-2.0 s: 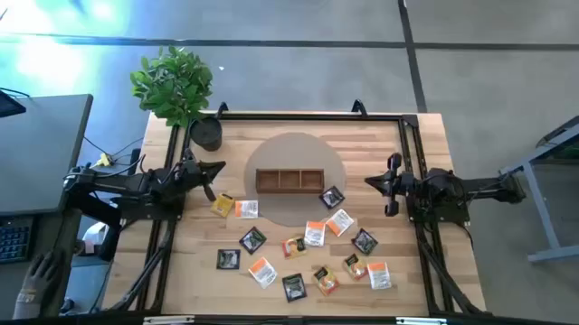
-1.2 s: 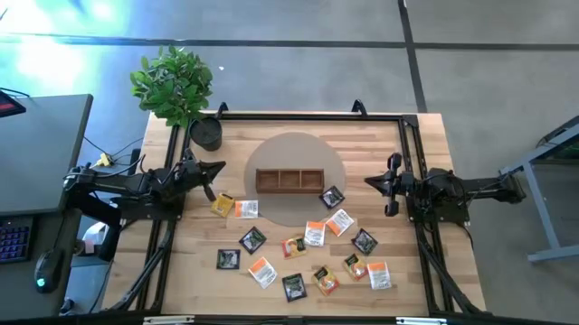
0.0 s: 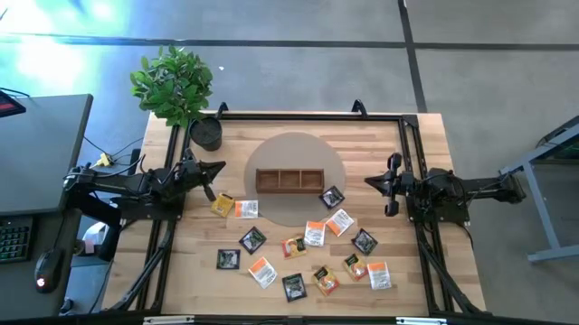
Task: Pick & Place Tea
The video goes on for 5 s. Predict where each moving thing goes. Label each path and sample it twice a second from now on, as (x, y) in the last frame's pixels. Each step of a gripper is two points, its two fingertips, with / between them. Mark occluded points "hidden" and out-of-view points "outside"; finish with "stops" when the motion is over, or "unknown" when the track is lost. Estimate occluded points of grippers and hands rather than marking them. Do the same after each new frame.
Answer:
robot's right gripper: (365, 180)/(365, 180) (365, 181)/(365, 180) (365, 180)/(365, 180) (370, 161)/(371, 161) (369, 167)/(369, 167) (377, 153)/(378, 153) (364, 167)/(364, 166) (350, 178)/(353, 172) (340, 188)/(343, 183) (336, 195)/(339, 190) (337, 193)/(337, 192)

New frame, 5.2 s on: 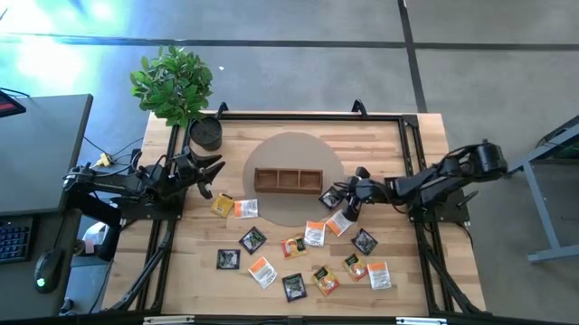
black tea packet: (331, 198) (331, 199) (331, 199) (330, 200) (328, 202) (315, 181) (310, 173) stops
robot's right gripper: (337, 194)/(337, 194) (342, 198)/(344, 192) (341, 203)/(344, 196) (340, 201)/(341, 198) (335, 196)/(336, 196) (323, 173)/(323, 173) (315, 170)/(315, 170) (316, 172)/(317, 169) (316, 175)/(317, 169) (341, 213)/(342, 208) (370, 245)/(372, 241)

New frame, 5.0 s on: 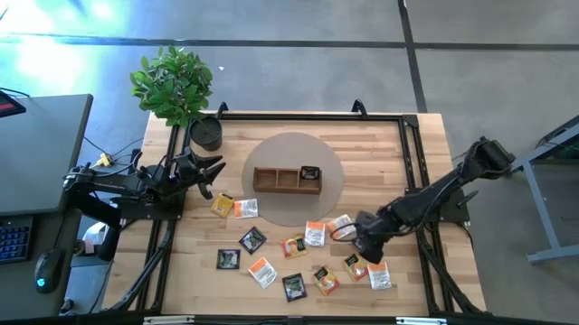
black tea packet: (365, 242) (365, 241) (365, 240) (363, 239) (357, 237) (353, 234) (350, 232) stops
robot's right gripper: (370, 245)/(372, 241) (371, 239)/(373, 234) (371, 239)/(373, 235) (370, 235)/(371, 234) (357, 225)/(357, 225) (350, 219)/(350, 218) (347, 230)/(348, 220) (347, 227)/(348, 220) (347, 224)/(347, 224) (343, 222)/(344, 222) (340, 222)/(339, 216)

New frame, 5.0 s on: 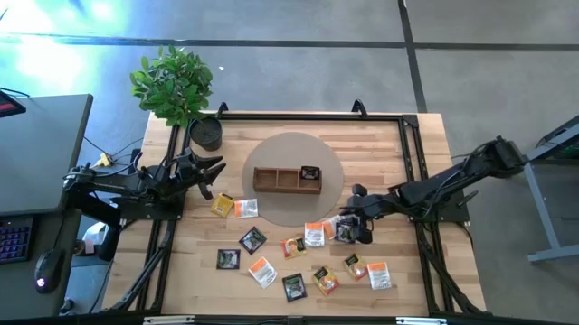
black tea packet: (346, 232) (345, 230) (344, 227) (333, 198) (319, 169) (305, 167) (305, 169) stops
robot's right gripper: (340, 222)/(339, 216) (337, 232)/(336, 223) (338, 226)/(338, 224) (330, 212)/(330, 211) (314, 160)/(314, 160) (306, 159)/(306, 159) (304, 161)/(306, 160) (304, 159)/(309, 154) (300, 178)/(302, 173) (307, 178)/(307, 178) (307, 183)/(307, 183)

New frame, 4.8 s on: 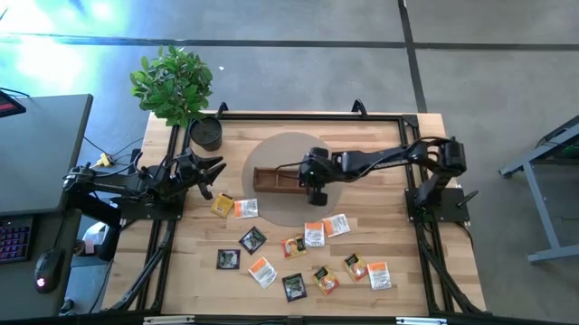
black tea packet: (252, 240) (252, 240) (252, 240) (252, 240) (252, 240) (252, 240) (252, 240) (252, 240) (252, 240) (252, 240) (266, 232)
robot's left gripper: (223, 158)/(226, 164) (223, 158)/(226, 164) (223, 158)/(226, 164) (223, 158)/(226, 164) (223, 158)/(226, 164) (223, 158)/(226, 164) (225, 164)/(226, 170) (242, 175)/(243, 183) (257, 214)/(255, 221) (256, 234)/(253, 241) (270, 220)/(271, 228)
robot's right gripper: (306, 180)/(306, 180) (309, 186)/(309, 186) (311, 188)/(311, 188) (312, 185)/(312, 185) (311, 172)/(311, 172) (311, 172)/(311, 172) (317, 166)/(317, 166) (315, 168)/(315, 168) (302, 206)/(302, 206) (301, 214)/(301, 214) (301, 214)/(301, 213)

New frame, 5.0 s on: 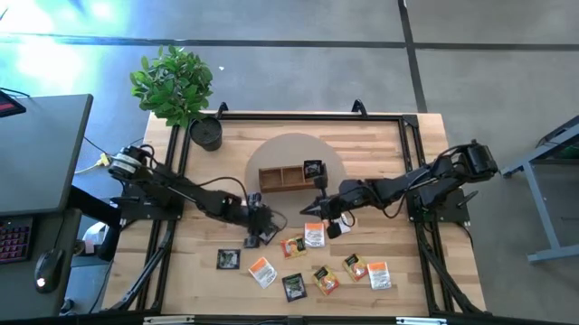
black tea packet: (266, 232) (267, 232) (268, 231) (269, 230) (271, 229) (271, 229) (273, 229) (273, 223) (301, 207) (307, 203) (307, 202)
robot's left gripper: (270, 220)/(271, 228) (272, 215)/(272, 223) (271, 214)/(269, 225) (269, 213)/(267, 226) (271, 218)/(270, 225) (272, 220)/(272, 225) (272, 222)/(272, 222) (275, 215)/(275, 215) (304, 181)/(304, 181) (314, 186)/(314, 188) (303, 203)/(303, 213)
robot's right gripper: (301, 214)/(301, 213) (300, 221)/(300, 221) (280, 241)/(280, 241) (276, 244)/(276, 244) (279, 232)/(279, 232) (279, 231)/(279, 231) (279, 232)/(279, 232) (304, 203)/(304, 203) (345, 158)/(345, 158) (347, 166)/(347, 166) (328, 193)/(328, 192)

